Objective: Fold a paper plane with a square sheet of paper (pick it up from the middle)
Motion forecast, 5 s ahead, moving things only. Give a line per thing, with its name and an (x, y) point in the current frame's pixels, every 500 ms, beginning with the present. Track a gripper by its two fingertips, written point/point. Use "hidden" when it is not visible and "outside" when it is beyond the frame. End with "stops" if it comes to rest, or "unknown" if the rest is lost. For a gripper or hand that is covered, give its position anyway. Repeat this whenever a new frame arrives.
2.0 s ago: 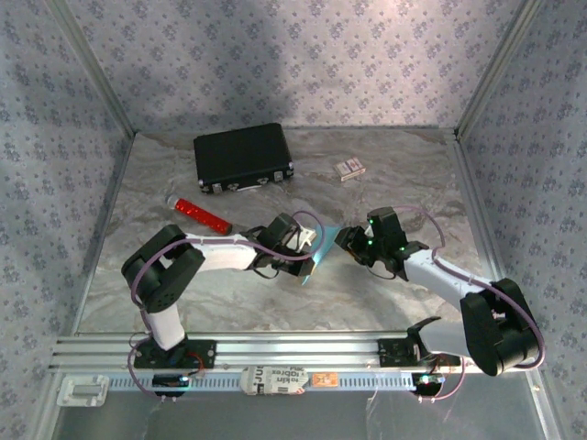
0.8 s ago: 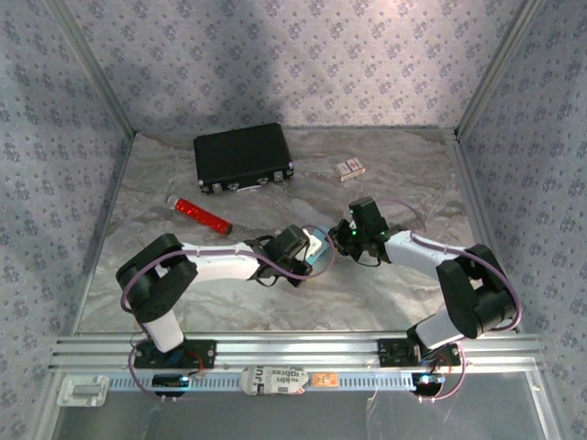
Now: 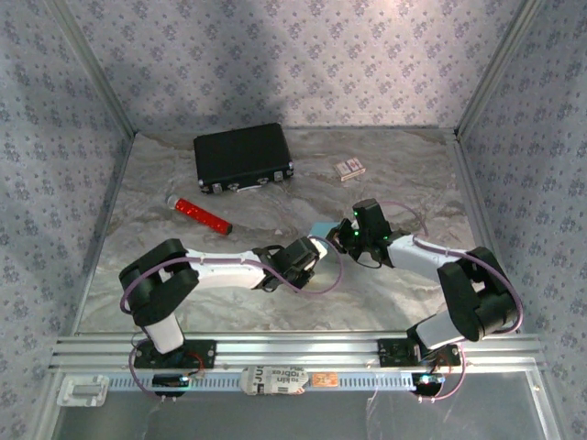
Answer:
robot's left gripper: (300, 265)/(307, 272) (301, 265)/(303, 267) (300, 264)/(302, 266) (303, 268)/(303, 268) (308, 269)/(308, 269) (313, 273)/(313, 273) (317, 270)/(317, 270) (313, 267)/(313, 267) stops
robot's right gripper: (327, 239)/(327, 239) (327, 239)/(327, 239) (327, 239)/(327, 239) (327, 238)/(331, 242) (338, 235)/(348, 244) (337, 238)/(347, 247) (334, 244)/(339, 249) (326, 242)/(330, 244) (323, 244)/(327, 246) (316, 243)/(320, 245) (314, 242)/(317, 244)

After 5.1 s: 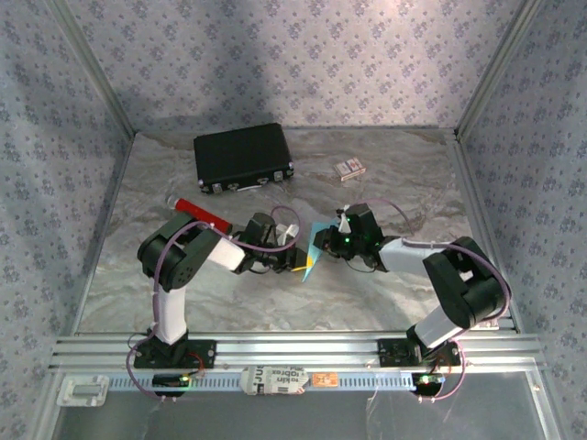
robot's left gripper: (311, 264)/(311, 264) (312, 265)/(312, 265) (311, 265)/(311, 265) (311, 264)/(311, 264) (309, 266)/(309, 265) (306, 269)/(307, 269) (304, 274)/(305, 274) (302, 277)/(303, 277) (301, 279)/(301, 279) (295, 287)/(295, 287) (309, 263)/(310, 262)

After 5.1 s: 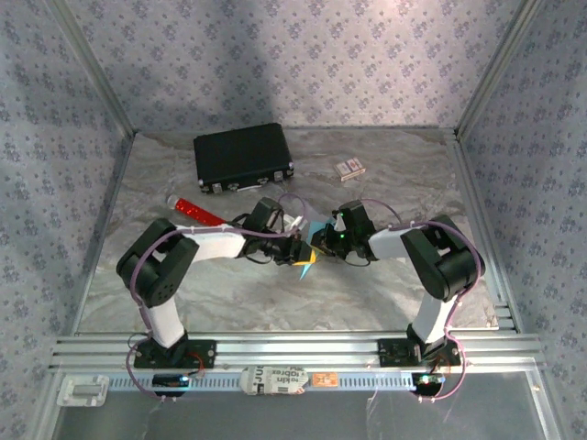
robot's left gripper: (313, 261)/(315, 260) (312, 269)/(314, 268) (307, 275)/(308, 275) (298, 282)/(298, 282) (304, 269)/(305, 269) (311, 258)/(313, 257) (308, 262)/(308, 262) stops
robot's right gripper: (311, 244)/(313, 245) (311, 244)/(313, 245) (311, 244)/(313, 245) (310, 244)/(312, 245) (310, 243)/(312, 245) (310, 243)/(312, 245) (312, 242)/(315, 244) (315, 237)/(317, 239) (312, 242)/(314, 243) (329, 238)/(332, 240) (328, 232)/(331, 234)

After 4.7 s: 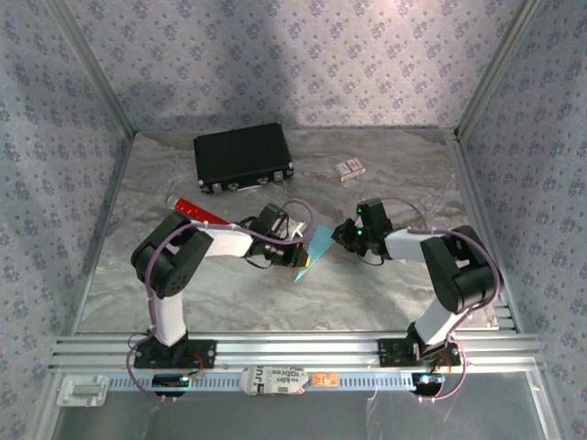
robot's right gripper: (334, 237)/(336, 238) (320, 238)/(322, 239) (334, 232)/(337, 234) (345, 228)/(347, 230) (321, 235)/(323, 237) (314, 247)/(316, 248) (313, 254)/(313, 254) (315, 258)/(315, 259) (314, 257)/(315, 257) (324, 246)/(324, 246) (328, 243)/(328, 243)

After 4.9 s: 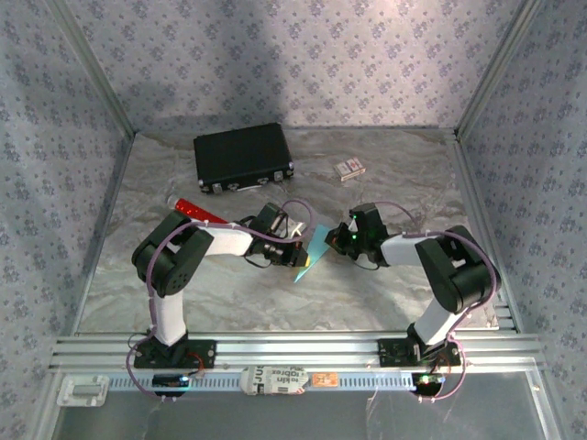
robot's left gripper: (307, 266)/(307, 266) (307, 266)/(307, 266) (307, 266)/(307, 266) (307, 266)/(307, 266) (310, 264)/(311, 264) (318, 267)/(319, 267) (316, 270)/(317, 269) (309, 277)/(310, 277) (295, 281)/(295, 281) (290, 262)/(293, 261) (293, 260)/(298, 259)
robot's right gripper: (326, 240)/(326, 240) (340, 236)/(340, 236) (331, 233)/(331, 233) (323, 247)/(323, 247) (323, 247)/(323, 247) (323, 247)/(323, 247) (323, 247)/(323, 247) (323, 247)/(323, 247) (323, 247)/(323, 247) (326, 240)/(326, 240) (332, 250)/(334, 251)

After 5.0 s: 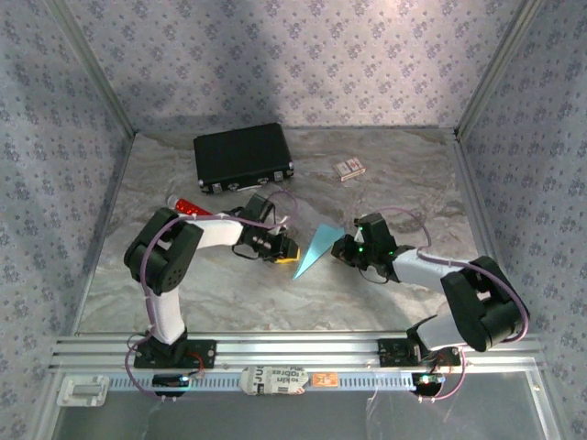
light blue paper plane: (318, 245) (318, 245) (318, 245) (319, 245) (319, 244) (319, 243) (319, 243) (306, 236) (282, 229) (280, 235) (281, 237)
robot's left gripper: (293, 260)/(298, 259) (299, 261)/(305, 260) (301, 262)/(306, 261) (300, 257)/(305, 256) (302, 259)/(307, 259) (306, 263)/(311, 263) (312, 265)/(314, 265) (298, 250)/(298, 250) (276, 249)/(276, 249) (274, 255)/(276, 255) (274, 257)/(277, 257)

